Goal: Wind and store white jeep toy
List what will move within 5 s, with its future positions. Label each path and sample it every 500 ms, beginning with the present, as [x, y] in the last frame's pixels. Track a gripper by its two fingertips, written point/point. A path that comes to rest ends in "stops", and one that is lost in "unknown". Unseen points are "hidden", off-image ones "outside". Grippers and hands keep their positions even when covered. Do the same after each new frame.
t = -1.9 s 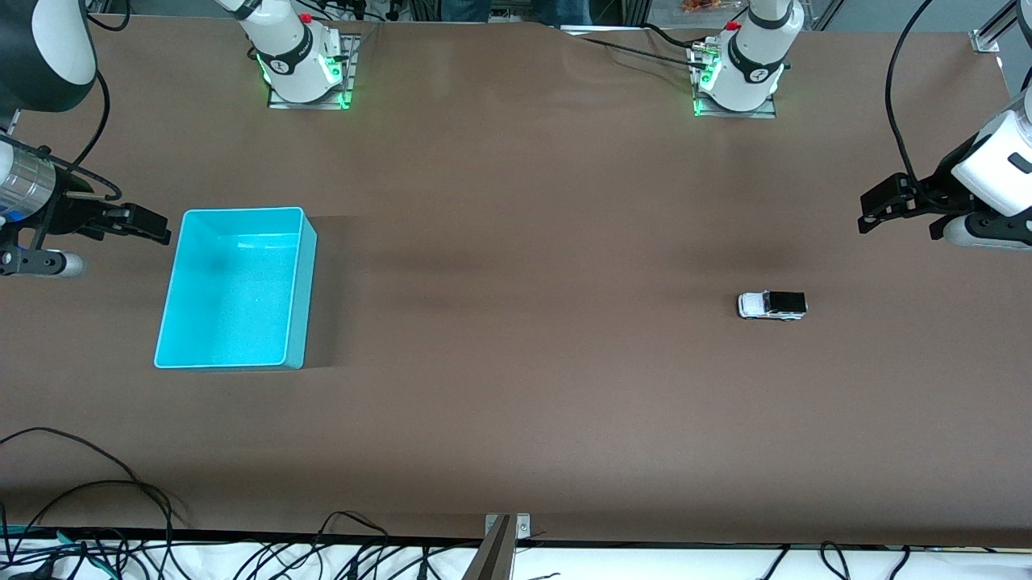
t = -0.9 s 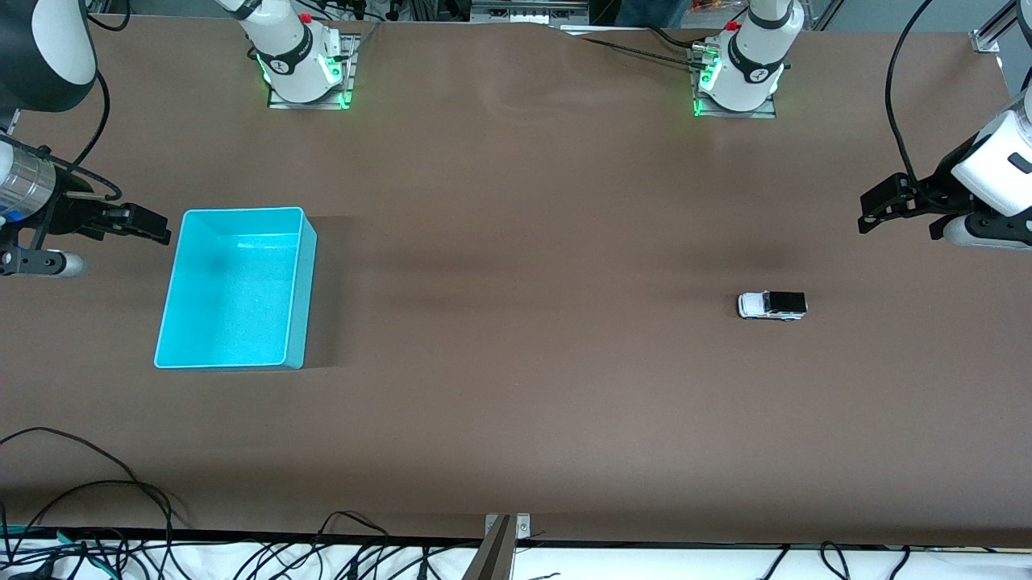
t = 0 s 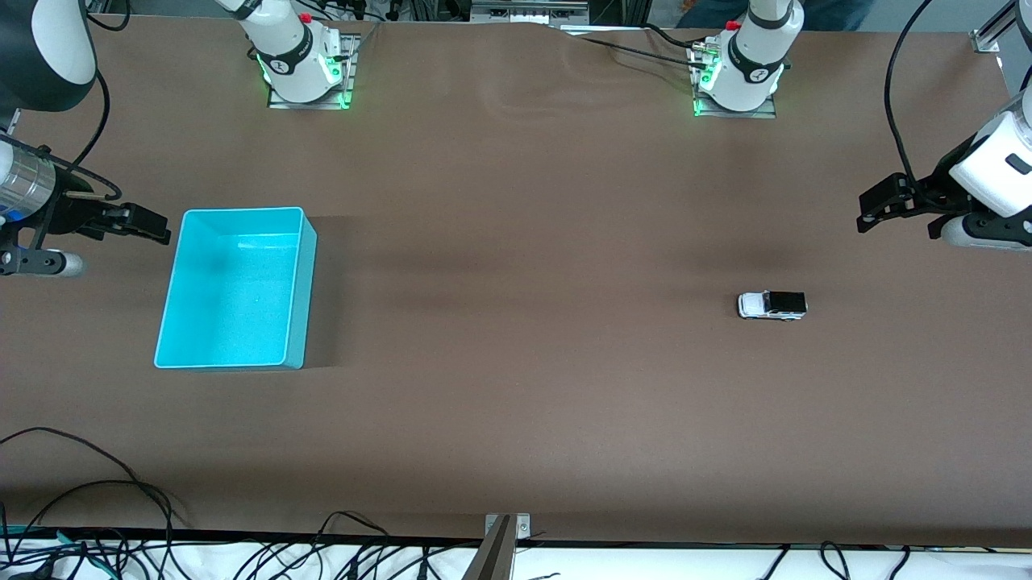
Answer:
robot's left gripper: [862, 225]/[927, 231] [861, 226]/[926, 232] [855, 221]/[919, 236] [854, 221]/[917, 237] [836, 244]/[893, 268] [823, 271]/[864, 313] [809, 296]/[825, 344] [787, 292]/[790, 337] [779, 286]/[778, 328] [777, 284]/[777, 324] [772, 290]/[773, 319]

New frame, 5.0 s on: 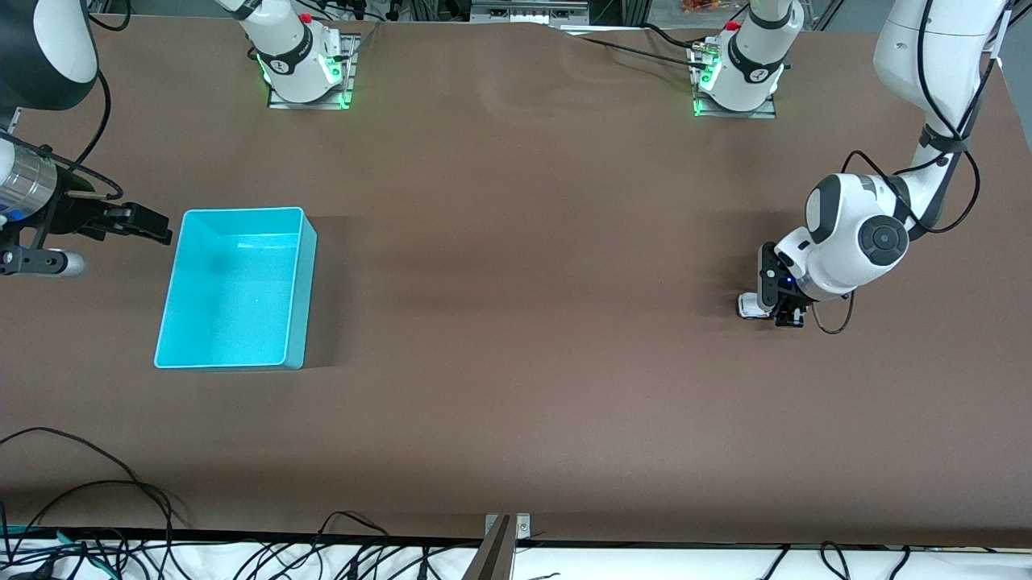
white toy jeep: [772, 304] [771, 303] [777, 304] [829, 306] [882, 309] [909, 311] [913, 310] [882, 305] [790, 301] [674, 297] [512, 292]
robot's left gripper: [772, 290]/[773, 319] [771, 294]/[771, 316] [778, 294]/[779, 316] [829, 296]/[831, 318] [882, 299]/[885, 320] [911, 300]/[915, 321] [915, 295]/[919, 320] [937, 290]/[943, 331] [929, 304]/[942, 349] [872, 319]/[897, 365] [813, 307]/[846, 347]

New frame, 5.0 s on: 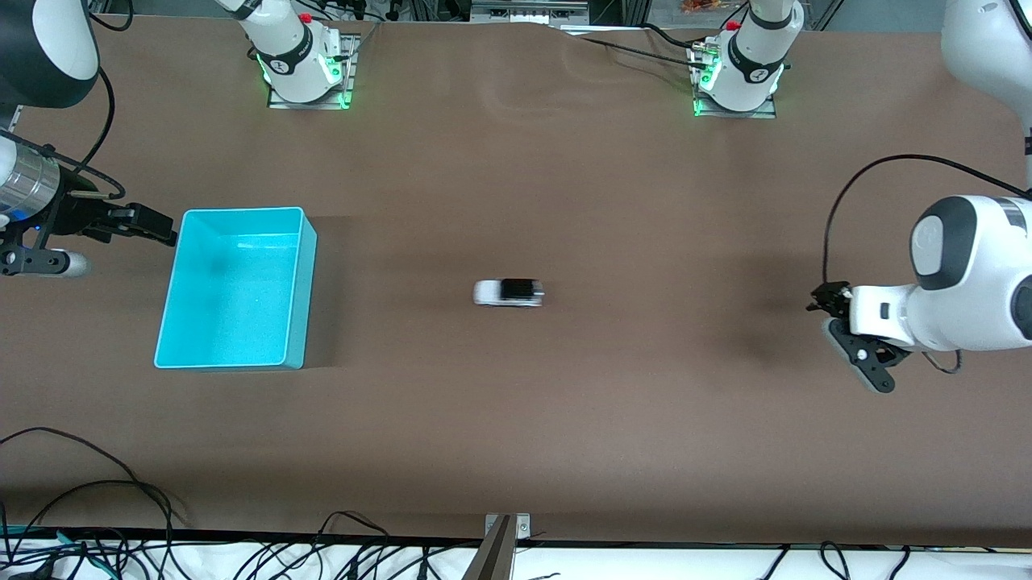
white toy jeep: [510, 292] [342, 288] [340, 288] [340, 288] [340, 288] [340, 288] [340, 288] [340, 288] [343, 291] [318, 295] [242, 285]
robot's left gripper: [812, 307]/[845, 347] [785, 291]/[827, 321] [792, 297]/[839, 316] [795, 299]/[846, 310] [806, 286]/[860, 296] [816, 244]/[876, 253] [821, 208]/[880, 214] [824, 221]/[883, 228] [826, 222]/[886, 226] [834, 209]/[896, 212] [853, 222]/[917, 223]
robot's right gripper: [112, 237]/[171, 240] [112, 237]/[171, 240] [119, 242]/[179, 244] [192, 261]/[248, 239] [260, 291]/[289, 247] [307, 309]/[316, 264] [323, 308]/[328, 267] [343, 299]/[344, 270] [347, 296]/[348, 276] [327, 302]/[329, 280] [238, 294]/[243, 271]

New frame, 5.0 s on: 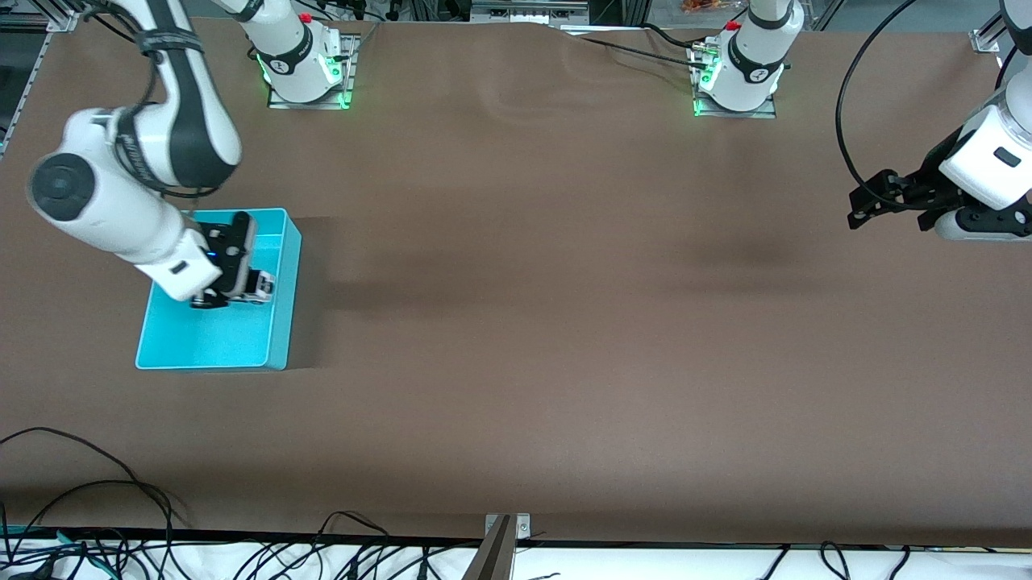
white toy jeep: [240, 285] [208, 267] [232, 259] [237, 261] stops
robot's left gripper: [853, 222]/[917, 224] [854, 229]/[918, 231] [861, 231]/[926, 233] [862, 233]/[929, 235] [863, 235]/[929, 236] [862, 236]/[928, 238] [862, 237]/[927, 239] [868, 248]/[934, 249] stops
robot's right gripper: [237, 294]/[242, 270] [209, 277]/[212, 255] [234, 268]/[237, 247] [237, 266]/[240, 245] [231, 277]/[237, 238] [183, 298]/[207, 253] [139, 288]/[190, 258] [108, 268]/[171, 257] [90, 263]/[154, 252] [77, 232]/[140, 221] [77, 232]/[141, 221]

